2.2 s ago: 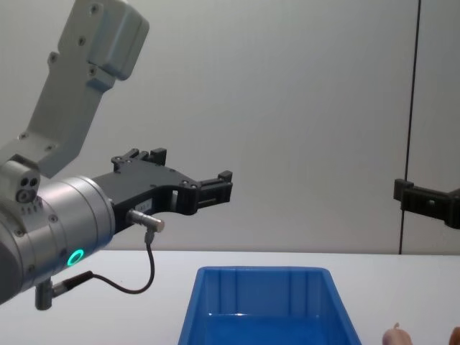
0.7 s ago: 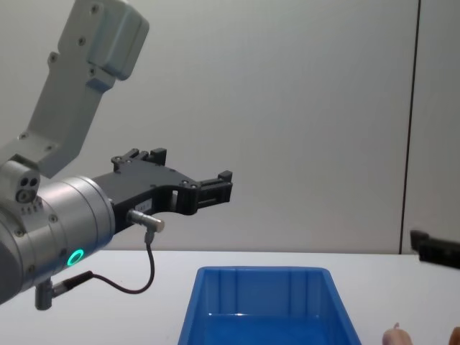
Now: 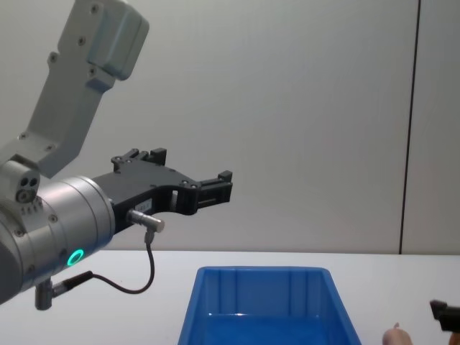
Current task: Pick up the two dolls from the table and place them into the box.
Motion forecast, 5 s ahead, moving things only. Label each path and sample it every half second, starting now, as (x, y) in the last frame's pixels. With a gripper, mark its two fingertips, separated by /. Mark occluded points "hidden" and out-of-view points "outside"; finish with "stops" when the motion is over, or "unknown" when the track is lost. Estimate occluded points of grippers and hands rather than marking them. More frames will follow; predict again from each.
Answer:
brown toy animal: (456, 338) (456, 338) (457, 338) (455, 329) (448, 304) (411, 249) (335, 242) (266, 318) (247, 337) stops
right gripper: (437, 310)/(459, 286) (445, 341)/(459, 316) outside outside (445, 312)/(456, 298) (399, 256)/(423, 239) (325, 248)/(349, 230) (285, 272)/(323, 248) (296, 280)/(344, 252) (323, 295)/(375, 266) (353, 317)/(405, 290)

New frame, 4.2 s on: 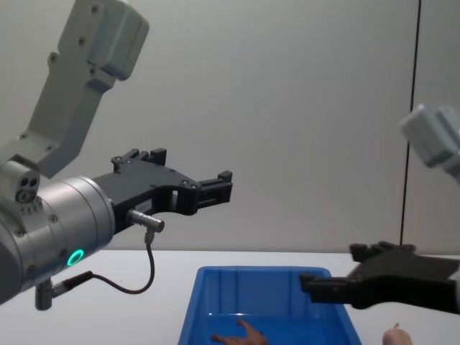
pink toy pig: (397, 339) (397, 339) (397, 339) (397, 339) (389, 339) (388, 334) (387, 291) (361, 269) (314, 314) (290, 334) (290, 334)
right gripper: (305, 282)/(356, 252) (335, 304)/(387, 276) (365, 326)/(417, 299) (385, 344)/(438, 325) outside outside (387, 308)/(414, 298) (360, 270)/(388, 257) (316, 276)/(346, 258) (297, 292)/(344, 265) (336, 272)/(387, 247)

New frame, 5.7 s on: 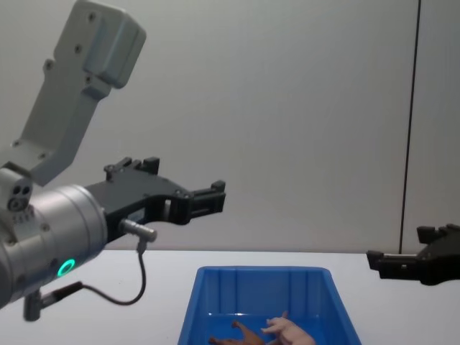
blue toy figure: hidden hidden hidden hidden hidden hidden hidden (129, 316) (165, 320) (202, 323) (224, 325)
left gripper: (153, 166)/(219, 190) (122, 225)/(190, 250) (103, 274)/(171, 298) (91, 318)/(158, 337) (90, 340)/(153, 344) (102, 344)/(140, 344) (115, 329)/(136, 334) (124, 303)/(143, 315) (168, 263)/(200, 280) (212, 223)/(257, 245) (239, 199)/(292, 224)

